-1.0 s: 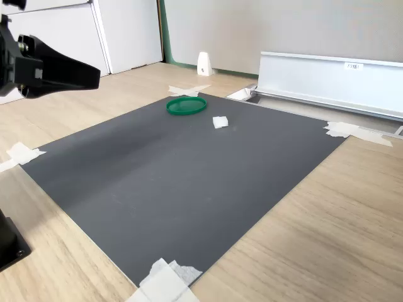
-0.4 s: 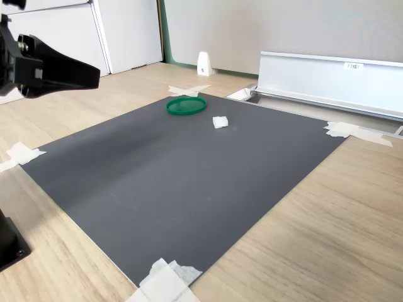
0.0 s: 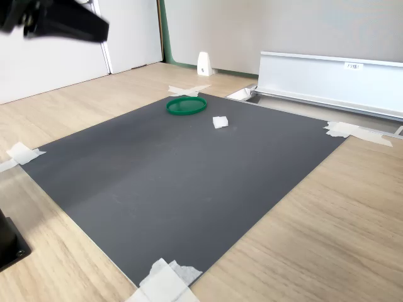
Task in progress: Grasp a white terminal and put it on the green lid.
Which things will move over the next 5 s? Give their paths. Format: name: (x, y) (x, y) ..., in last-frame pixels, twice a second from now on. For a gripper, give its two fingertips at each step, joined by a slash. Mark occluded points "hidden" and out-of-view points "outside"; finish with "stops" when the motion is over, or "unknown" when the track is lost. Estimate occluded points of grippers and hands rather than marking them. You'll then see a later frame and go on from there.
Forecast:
white terminal block: (220, 122) (220, 122) (220, 122) (220, 122) (220, 122) (220, 122) (220, 122) (220, 122) (220, 122) (215, 114) (186, 72)
black two-finger gripper: (106, 33)/(108, 31) (157, 11)/(164, 8) (197, 37)/(204, 35) (200, 23)/(237, 13) (187, 33)/(230, 22) (193, 91)/(232, 80) (200, 109)/(237, 99) (204, 123)/(241, 115) (205, 129)/(237, 122) (207, 121)/(223, 117) (179, 79)/(195, 75)

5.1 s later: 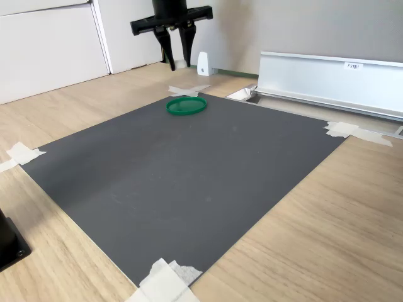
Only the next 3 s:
white terminal block: (180, 64) (187, 93) (186, 103) stops
black two-finger gripper: (173, 70)/(189, 67) (181, 98)/(195, 95) (179, 107)/(196, 103) (173, 98)/(201, 91) outside outside outside

